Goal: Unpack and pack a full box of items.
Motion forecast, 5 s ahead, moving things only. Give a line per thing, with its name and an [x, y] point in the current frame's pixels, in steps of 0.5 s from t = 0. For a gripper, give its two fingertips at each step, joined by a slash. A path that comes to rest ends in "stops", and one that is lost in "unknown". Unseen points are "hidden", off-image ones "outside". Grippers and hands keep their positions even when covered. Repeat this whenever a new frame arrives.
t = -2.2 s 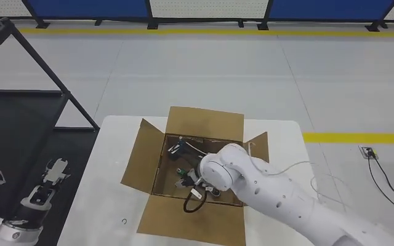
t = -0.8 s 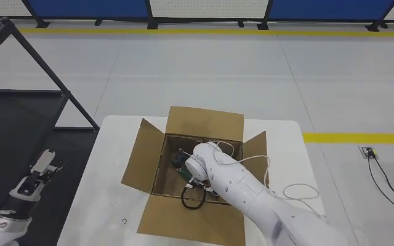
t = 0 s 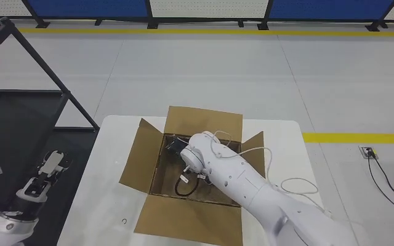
green-handled ratchet wrench: [194, 169] [198, 168] [233, 154] [287, 164] [303, 185] [295, 180] stops
robot's left gripper: [63, 153]/[58, 153] [67, 156]/[63, 159] [81, 164]/[80, 168] [101, 165]/[104, 174] [106, 164]/[112, 174] [107, 164]/[114, 174] [107, 164]/[114, 174] [107, 164]/[114, 174] [107, 164]/[114, 174] [106, 164]/[113, 174] [89, 166]/[92, 175]
robot's right gripper: [193, 167]/[194, 166] [191, 164]/[193, 162] [232, 156]/[236, 155] [292, 158]/[295, 158] [295, 190]/[297, 189] [290, 179]/[293, 179] [291, 175]/[293, 176] [295, 178]/[298, 178] [292, 179]/[302, 180] [295, 166]/[300, 167] [248, 173]/[285, 154]

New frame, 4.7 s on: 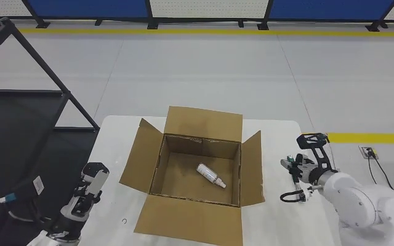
small white bottle: [211, 176] [211, 176] [211, 176] [211, 176] [211, 176] [211, 176] [221, 168] [230, 160] [266, 161] [292, 171] [288, 177]
robot's left gripper: [99, 164]/[104, 173] [84, 167]/[85, 176] [77, 170]/[74, 178] [77, 170]/[73, 177] [76, 170]/[72, 178] [76, 170]/[71, 178] [81, 169]/[78, 177] [86, 168]/[85, 175] [93, 166]/[93, 173] [97, 165]/[100, 171] [101, 165]/[105, 172]
robot's right gripper: [279, 161]/[299, 160] [228, 181]/[264, 153] [196, 182]/[221, 157] [196, 180]/[216, 161] [203, 178]/[218, 167] [205, 176]/[211, 171] [201, 172]/[207, 165] [214, 164]/[223, 158] [273, 144]/[284, 143] [285, 168]/[294, 169] [283, 178]/[291, 179]

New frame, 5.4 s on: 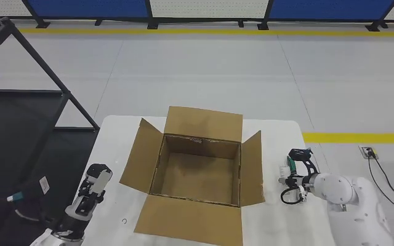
small white bottle: [286, 181] [287, 181] [287, 181] [288, 181] [283, 181] [280, 182] [276, 183] stops
robot's left gripper: [102, 166]/[108, 173] [100, 167]/[105, 174] [101, 166]/[106, 173] [101, 165]/[105, 172] [100, 165]/[104, 171] [99, 164]/[103, 171] [96, 164]/[100, 171] [82, 163]/[83, 166] [70, 199]/[72, 186] [77, 193]/[79, 180] [101, 190]/[133, 190]
robot's right gripper: [281, 180]/[288, 181] [281, 180]/[288, 181] [281, 180]/[290, 181] [280, 180]/[293, 181] [280, 179]/[294, 180] [281, 167]/[306, 170] [281, 161]/[310, 163] [279, 153]/[301, 154] [286, 143]/[300, 148] [288, 147]/[304, 152] [295, 147]/[308, 154]

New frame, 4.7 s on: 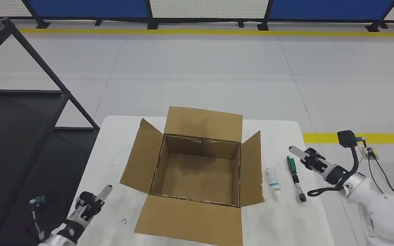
robot's left gripper: [89, 195]/[111, 186] [102, 190]/[134, 191] [111, 186]/[146, 190] [117, 186]/[152, 193] [117, 190]/[152, 199] [95, 187]/[130, 186] [74, 181]/[109, 181] [76, 182]/[110, 181] [72, 182]/[104, 180] [71, 182]/[102, 179] [71, 181]/[101, 178]
robot's right gripper: [290, 147]/[306, 154] [294, 147]/[310, 155] [299, 147]/[312, 156] [295, 150]/[309, 161] [271, 156]/[293, 164] [261, 155]/[285, 162] [280, 161]/[309, 167] [278, 164]/[307, 167] [272, 185]/[303, 175] [268, 187]/[293, 179] [268, 187]/[283, 182]

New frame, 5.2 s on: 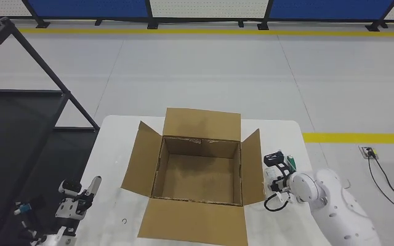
small white bottle: [273, 183] [286, 167] [294, 153] [277, 144] [260, 142] [216, 144] [198, 166] [200, 168] [202, 172] [201, 173] [198, 178]
robot's left gripper: [69, 181]/[100, 178] [68, 183]/[99, 180] [70, 184]/[100, 181] [72, 186]/[100, 183] [72, 186]/[100, 183] [61, 187]/[88, 183] stops
robot's right gripper: [267, 187]/[281, 183] [274, 180]/[283, 178] [290, 154]/[301, 152] [261, 148]/[273, 142] [260, 147]/[271, 141] [205, 150]/[213, 140] [199, 172]/[204, 163] [199, 172]/[204, 163] [201, 176]/[205, 167] [194, 184]/[206, 156] [190, 181]/[211, 145]

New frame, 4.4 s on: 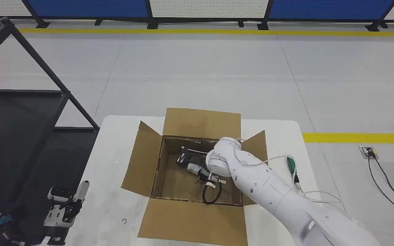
green-handled ratchet wrench: [296, 179] [296, 179] [296, 179] [296, 179] [296, 179] [296, 179] [296, 179] [296, 179] [296, 179] [296, 175] [298, 157]
small white bottle: [202, 172] [199, 177] [196, 182] [193, 187] stops
robot's right gripper: [196, 183]/[207, 159] [187, 182]/[205, 148] [234, 163]/[275, 135] [298, 164]/[343, 161] [295, 178]/[329, 179] [285, 180]/[319, 180] [291, 180]/[308, 182] [289, 179]/[306, 181] [288, 180]/[303, 181] [293, 180]/[299, 181] [296, 159]/[297, 159]

